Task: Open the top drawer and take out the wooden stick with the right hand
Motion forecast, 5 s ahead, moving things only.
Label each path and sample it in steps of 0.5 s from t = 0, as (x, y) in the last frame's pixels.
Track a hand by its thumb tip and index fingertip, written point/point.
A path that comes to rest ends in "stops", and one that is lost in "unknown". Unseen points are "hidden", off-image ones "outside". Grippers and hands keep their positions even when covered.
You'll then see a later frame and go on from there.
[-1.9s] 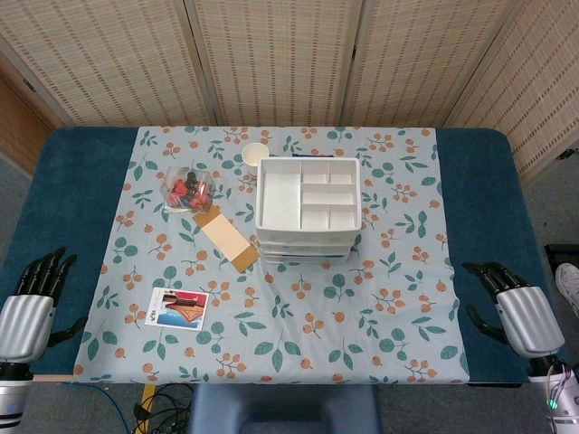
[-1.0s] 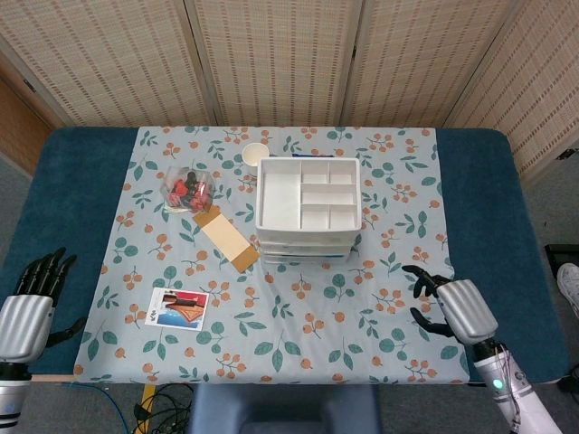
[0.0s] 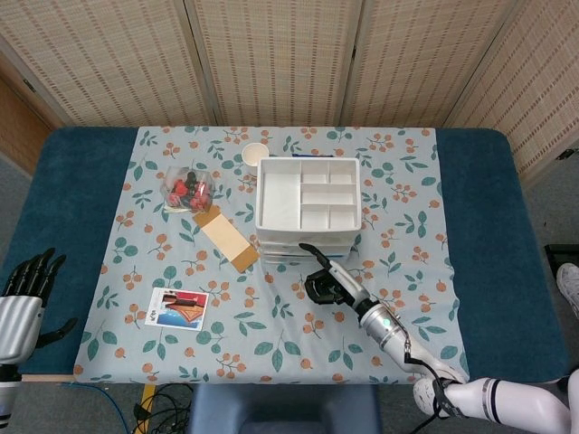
clear plastic drawer: (307, 212) (307, 212) (305, 214) (304, 221) (306, 232) (307, 236) (307, 236) (307, 237) (305, 246) (303, 258) (303, 261)
wooden stick: hidden hidden hidden hidden (288, 238) (286, 238) (286, 238) (287, 238) (286, 248) (286, 258) (286, 261)
left hand: (76, 319)/(64, 256) (76, 319)/(65, 255) (75, 318)/(65, 255) (76, 317)/(66, 255) (81, 317)/(72, 254) (85, 317)/(77, 254) stops
right hand: (307, 283)/(299, 245) (301, 279)/(294, 243) (298, 278)/(289, 246) (299, 284)/(287, 254) (305, 295)/(293, 264) (314, 302)/(298, 269) (325, 290)/(307, 257) (336, 289)/(317, 261) (339, 295)/(320, 273) (339, 305)/(318, 274) (330, 299)/(305, 267)

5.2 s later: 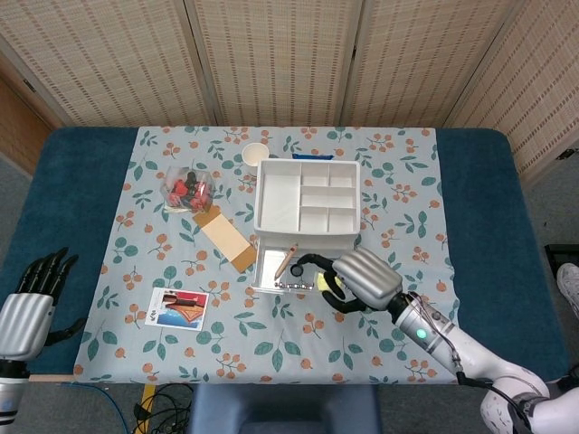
left hand: (85, 318)/(77, 256) (79, 320)/(68, 257) (75, 320)/(63, 258) (73, 321)/(61, 259) (71, 321)/(58, 259) (69, 321)/(56, 259) stops
right hand: (324, 293)/(297, 266) (306, 275)/(286, 255) (295, 270)/(279, 250) (291, 272)/(277, 255) (285, 274)/(275, 259) (285, 276)/(276, 262) (281, 276)/(270, 260) (281, 275)/(272, 259) (285, 274)/(276, 258) (289, 272)/(280, 256) (289, 271)/(281, 259)

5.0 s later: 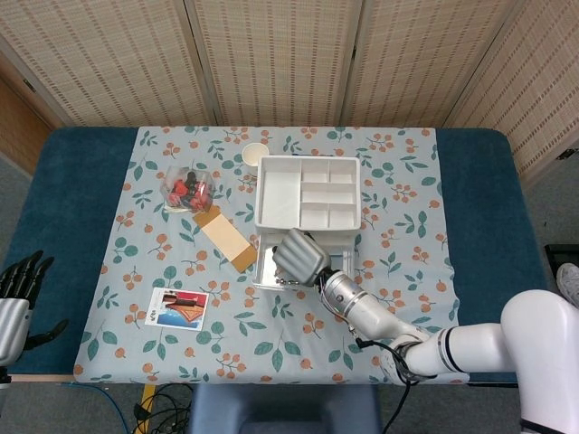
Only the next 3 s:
wooden stick: (289, 264) (289, 265) (305, 261) (359, 264) (422, 286) (388, 289) (367, 285)
left hand: (67, 320)/(52, 258) (67, 320)/(52, 258) (70, 319)/(56, 257) (78, 318)/(66, 255) (88, 317)/(78, 254) stops
right hand: (289, 271)/(281, 259) (289, 271)/(282, 259) (309, 266)/(299, 251) (366, 268)/(358, 253) (426, 288)/(423, 277) (391, 292)/(387, 282) (408, 281)/(398, 252)

